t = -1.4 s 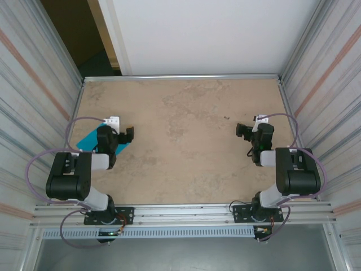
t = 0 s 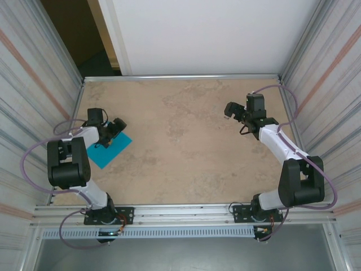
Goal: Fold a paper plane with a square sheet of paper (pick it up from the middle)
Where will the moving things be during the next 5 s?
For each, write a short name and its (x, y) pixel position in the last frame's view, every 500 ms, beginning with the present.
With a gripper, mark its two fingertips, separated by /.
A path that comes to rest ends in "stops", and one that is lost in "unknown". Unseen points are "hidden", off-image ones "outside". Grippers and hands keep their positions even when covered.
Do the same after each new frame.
blue square paper sheet: (104, 143) (142, 140) (169, 142) (177, 146) (177, 146) (177, 145) (177, 144) (175, 144) (173, 144) (171, 137) (169, 126)
robot's left gripper: (113, 140)/(124, 127) (151, 138)/(165, 131) (183, 146)/(197, 141) (156, 142)/(169, 134) (160, 145)/(174, 138) (159, 146)/(173, 139) (161, 145)/(175, 137) (161, 145)/(174, 137) (160, 148)/(173, 142) (159, 148)/(165, 146) (167, 128)/(170, 126)
robot's right gripper: (230, 109)/(247, 116) (225, 111)/(242, 118) (220, 114)/(235, 122) (185, 132)/(192, 134) (188, 136)/(196, 138) (188, 138)/(196, 141) (186, 138)/(194, 141) (178, 138)/(185, 141) (177, 138)/(183, 141) (184, 135)/(190, 138) (191, 116)/(199, 123)

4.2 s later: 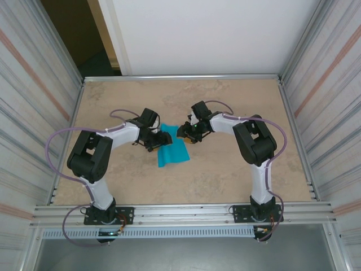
blue square paper sheet: (172, 144) (170, 133) (171, 123) (182, 117) (183, 117) (186, 116) (191, 115) (195, 114) (192, 121) (186, 129) (182, 134)
robot's left gripper: (160, 148)/(171, 144) (159, 143)/(163, 141) (174, 121)/(176, 119) (182, 117)/(183, 115) (180, 117)/(181, 115) (177, 120)/(179, 118) (172, 123)/(176, 117) (149, 133)/(158, 122) (152, 140)/(161, 129) (163, 140)/(173, 133) (169, 136)/(179, 132)
robot's right gripper: (177, 137)/(183, 140) (190, 126)/(196, 130) (188, 114)/(196, 122) (189, 111)/(195, 122) (187, 106)/(189, 115) (190, 111)/(190, 112) (192, 114)/(192, 114) (199, 104)/(199, 104) (178, 124)/(178, 124) (184, 125)/(184, 125) (187, 129)/(187, 129)

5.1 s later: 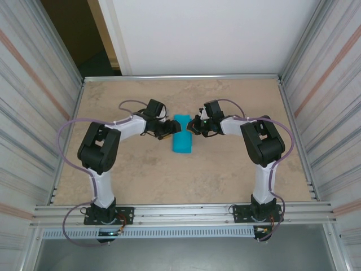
robot's right gripper: (187, 129)/(187, 129) (187, 131)/(187, 131) (196, 127)/(200, 130) (200, 131)/(203, 134) (200, 133)/(204, 135) (198, 133)/(202, 136) (194, 133)/(197, 135) (186, 135)/(187, 135) (187, 136)/(188, 137) (188, 139)/(188, 139) (188, 140)/(188, 140)

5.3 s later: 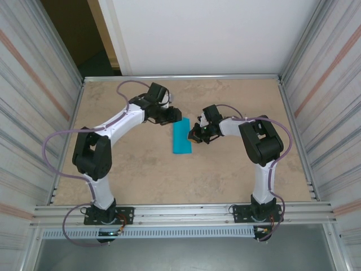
robot's left gripper: (174, 121)/(181, 120) (184, 139)/(187, 138) (181, 141)/(184, 140) (171, 142)/(173, 141) (178, 138)/(181, 137) (171, 136)/(173, 135) (180, 133)/(182, 132) (174, 131)/(177, 130) (169, 126)/(171, 125) (177, 131)/(179, 130) (164, 120)/(166, 118)

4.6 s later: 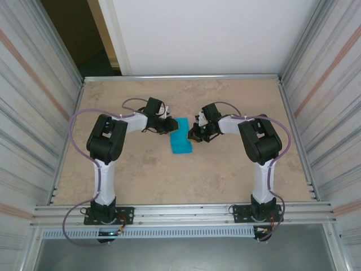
robot's left gripper: (176, 130)/(178, 129) (161, 119)/(163, 117) (177, 126)/(179, 125) (168, 118)/(170, 117) (167, 119)/(170, 118) (179, 143)/(181, 142) (170, 149)/(172, 148) (182, 142)/(185, 141) (177, 154)/(179, 153) (168, 156)/(170, 155) (178, 146)/(180, 145)

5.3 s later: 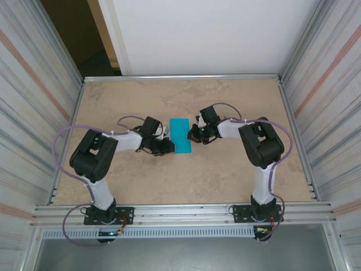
blue square paper sheet: (180, 135) (187, 138) (187, 138) (187, 138) (186, 139) stops
robot's left gripper: (173, 152)/(175, 151) (166, 149)/(171, 147) (177, 138)/(184, 135) (181, 137)/(188, 135) (180, 140)/(186, 136) stops
robot's right gripper: (189, 140)/(189, 140) (193, 140)/(198, 142) (206, 137)/(216, 145) (204, 142)/(212, 149) (198, 147)/(205, 154) (195, 153)/(200, 157) (194, 154)/(198, 157) (194, 154)/(198, 157) (193, 155)/(197, 158) (194, 154)/(198, 156) (195, 153)/(200, 155)

